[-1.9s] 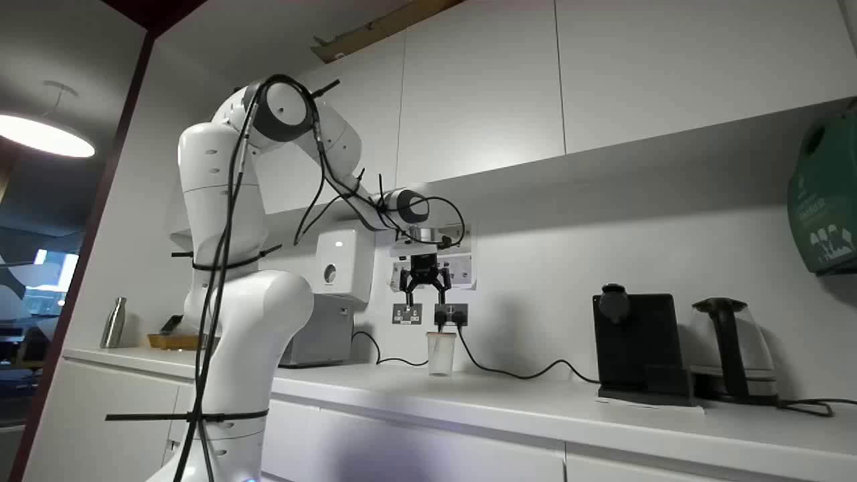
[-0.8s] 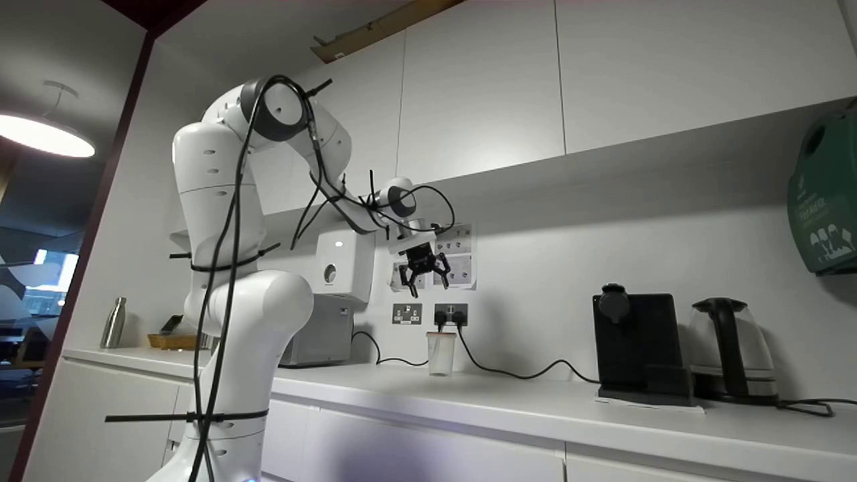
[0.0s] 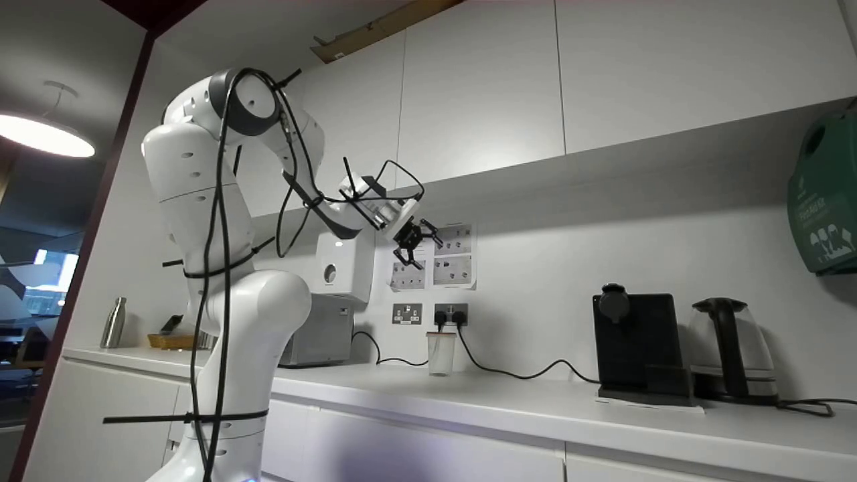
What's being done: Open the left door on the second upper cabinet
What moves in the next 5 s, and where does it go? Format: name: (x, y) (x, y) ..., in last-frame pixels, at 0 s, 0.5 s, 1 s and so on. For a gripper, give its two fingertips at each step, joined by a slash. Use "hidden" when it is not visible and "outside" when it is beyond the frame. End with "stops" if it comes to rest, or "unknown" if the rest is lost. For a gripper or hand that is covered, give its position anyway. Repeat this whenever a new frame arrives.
gripper: (442, 247)/(425, 268) (444, 239)/(436, 266) (439, 222)/(441, 251) (434, 209)/(440, 237) (417, 208)/(428, 232) (398, 196)/(409, 219) (399, 196)/(410, 219) (388, 186)/(402, 206) (372, 198)/(389, 216) (374, 192)/(389, 210) (384, 186)/(398, 203)

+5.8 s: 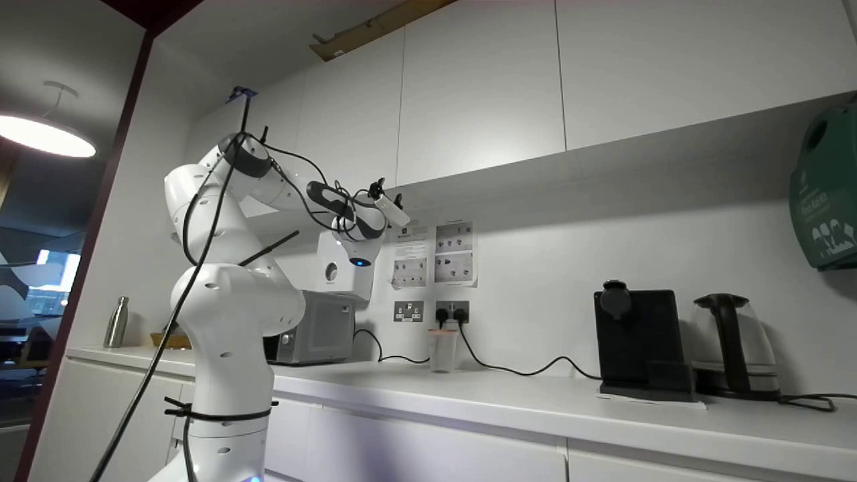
white cabinet door: (348, 125) (348, 125) (348, 124) (347, 121) (345, 119) (339, 114) (330, 110) (327, 107) (324, 105) (319, 103) (315, 102)
gripper: (383, 182)/(398, 197) (379, 177)/(395, 191) (379, 174)/(396, 188) (378, 173)/(394, 187) (367, 169)/(384, 183) (350, 161)/(369, 174) (325, 149)/(347, 160) (317, 152)/(341, 162) (309, 157)/(333, 167) (314, 156)/(339, 167) (308, 147)/(334, 156)

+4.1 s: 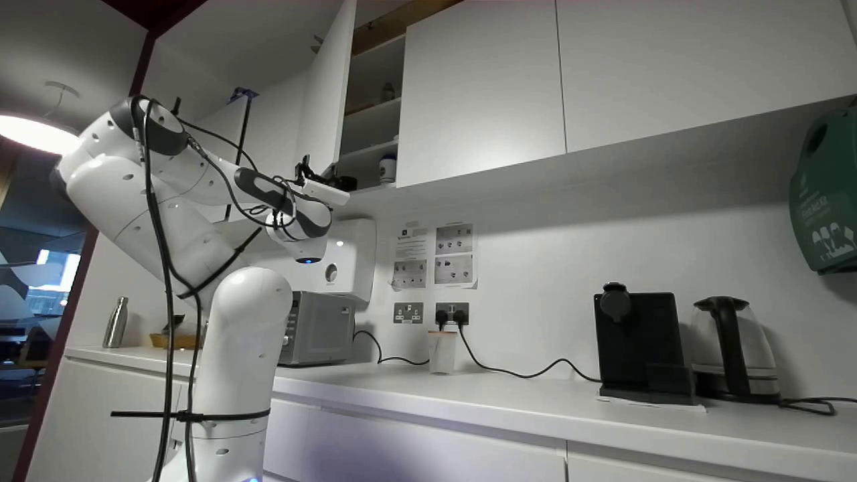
white cabinet door: (323, 104) (318, 103) (314, 101) (304, 99) (291, 96) (278, 95) (267, 94) (256, 94) (248, 95) stops
gripper: (308, 157)/(332, 167) (314, 155)/(339, 166) (303, 144)/(329, 152) (277, 134)/(306, 139) (258, 157)/(283, 165) (251, 168)/(274, 176) (235, 169)/(259, 174) (215, 172)/(240, 175) (211, 172)/(235, 174) (254, 166)/(277, 171) (240, 150)/(263, 156)

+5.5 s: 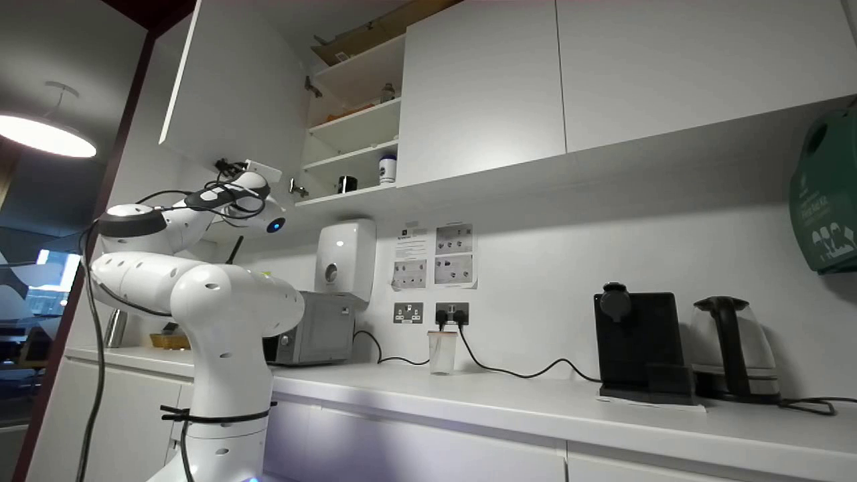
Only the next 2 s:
white cabinet door: (241, 96) (230, 101) (221, 104) (223, 104) (228, 101)
gripper: (222, 158)/(243, 165) (207, 167)/(228, 174) (265, 152)/(282, 164) (325, 152)/(338, 168) (349, 166)/(356, 186)

